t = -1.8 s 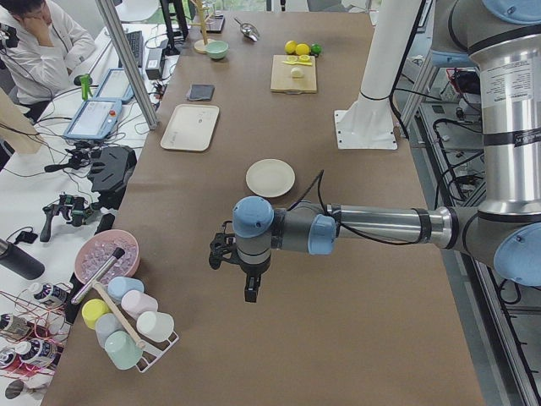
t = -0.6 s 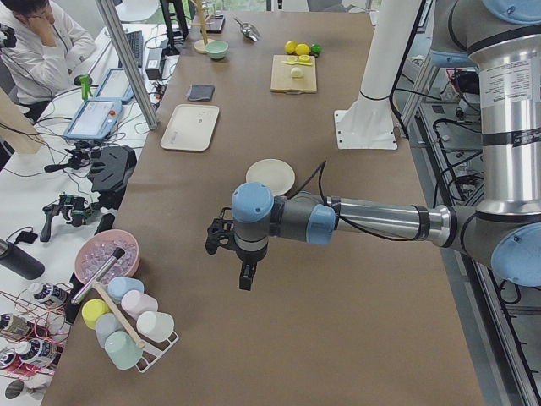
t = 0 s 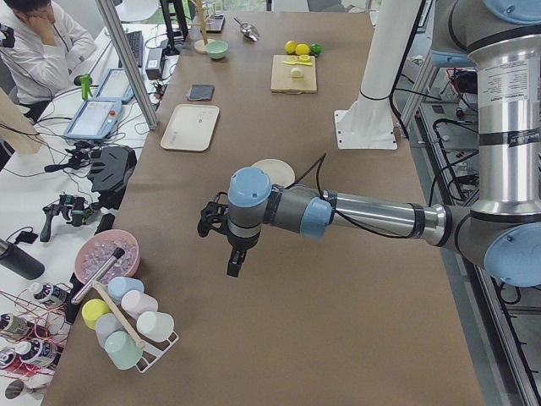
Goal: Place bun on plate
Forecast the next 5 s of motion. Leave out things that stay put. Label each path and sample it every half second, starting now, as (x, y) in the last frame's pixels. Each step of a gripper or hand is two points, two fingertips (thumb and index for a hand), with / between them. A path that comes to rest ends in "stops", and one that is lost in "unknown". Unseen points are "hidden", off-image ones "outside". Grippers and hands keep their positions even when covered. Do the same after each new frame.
round cream plate: (270, 178) (270, 178) (270, 178) (270, 178) (270, 178) (270, 178) (270, 178) (269, 170) (267, 160) (268, 150) (271, 140)
robot's left gripper: (232, 271)/(243, 244) (210, 265)/(226, 239) (214, 254)/(229, 228) (228, 230)/(238, 206) (246, 215)/(253, 193) (261, 207)/(266, 187) (266, 206)/(270, 189) (269, 197)/(269, 196) (264, 174)/(264, 173) (271, 151)/(271, 150) (274, 144)/(274, 142)
robot's right gripper: (270, 2)/outside outside outside (265, 17)/(265, 9) (266, 36)/(267, 28) (268, 39)/(268, 32) (269, 40)/(270, 34) stops

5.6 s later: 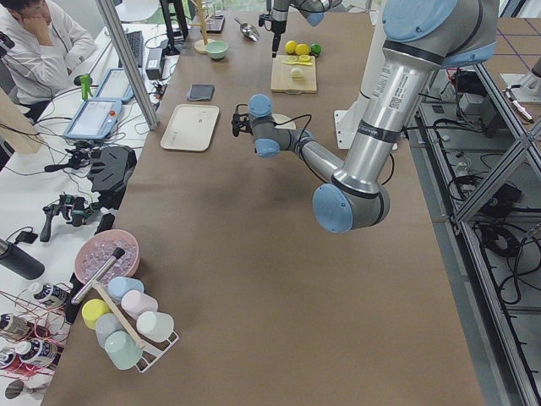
small pale bun: (297, 73) (297, 73) (297, 73) (297, 73) (296, 74) (290, 86) (284, 97) (279, 108) (274, 120) (273, 124) (273, 128)
robot's left gripper: (258, 150)/(258, 133) (226, 167)/(230, 147) (217, 175)/(223, 154) (217, 175)/(222, 155) (205, 185)/(212, 164) (167, 245)/(184, 219) (187, 302)/(202, 269) (206, 317)/(218, 282) (210, 319)/(221, 284) (210, 318)/(221, 283) (208, 314)/(220, 280)
robot's right gripper: (275, 57)/(277, 50) (284, 69)/(286, 61) (292, 73)/(292, 65) (295, 77)/(295, 71) (295, 77)/(295, 76) (289, 88)/(289, 87) (281, 100)/(282, 100) (274, 116)/(274, 115) (273, 125)/(275, 120) (273, 127)/(277, 116) (269, 123)/(273, 112)

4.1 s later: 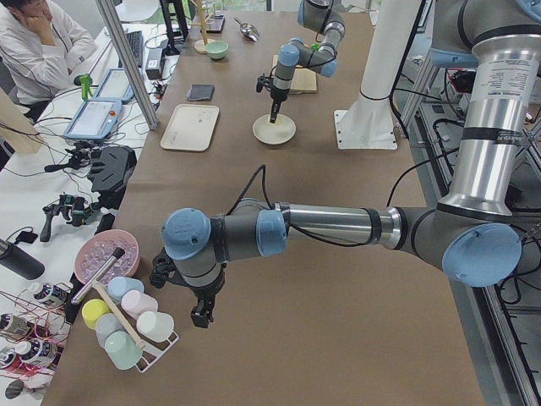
small pale bun: (274, 121) (273, 125) (273, 128) stops
robot's left gripper: (210, 319)/(221, 284) (210, 318)/(221, 283) (208, 313)/(220, 279) (216, 316)/(227, 282) (220, 310)/(230, 277) (230, 300)/(239, 269) (232, 299)/(241, 269) (232, 300)/(241, 270) stops
robot's right gripper: (273, 126)/(275, 119) (273, 127)/(277, 116) (267, 122)/(272, 111) (257, 103)/(261, 93) (248, 77)/(251, 68) (245, 50)/(248, 41) (256, 24)/(256, 14) (273, 9)/(272, 1) (284, 10)/(284, 3) (283, 10)/(283, 4) (279, 4)/outside

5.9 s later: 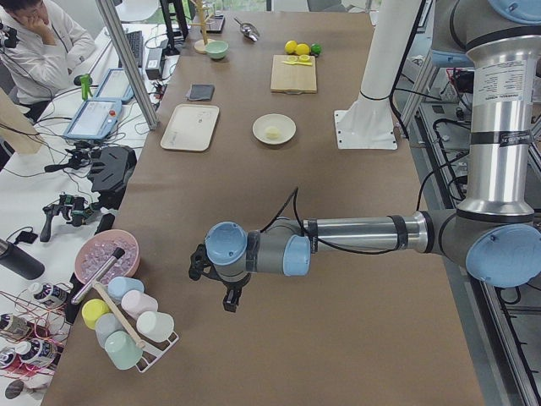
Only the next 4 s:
green-handled reacher tool: (100, 58) (100, 58) (100, 58) (100, 58) (100, 58) (100, 58) (100, 58) (92, 51) (84, 43)
hand on the left: (20, 21)/(25, 15) (20, 21)/(25, 15) (21, 21)/(26, 15) (22, 20)/(28, 13) (35, 31)/(43, 27) (56, 49)/(64, 49) (76, 67)/(85, 71) (69, 64)/(76, 69) (57, 57)/(62, 63)
hand on the right: (45, 14)/(38, 10) (45, 14)/(38, 10) (45, 13)/(38, 10) (46, 12)/(39, 9) outside outside outside outside (65, 71)/(63, 79)
robot's left gripper: (235, 303)/(244, 273) (237, 305)/(246, 274) (239, 307)/(247, 276) (239, 307)/(247, 276) (239, 308)/(247, 277) (242, 310)/(250, 279) (242, 307)/(249, 276) (246, 298)/(252, 267) (249, 299)/(254, 268)

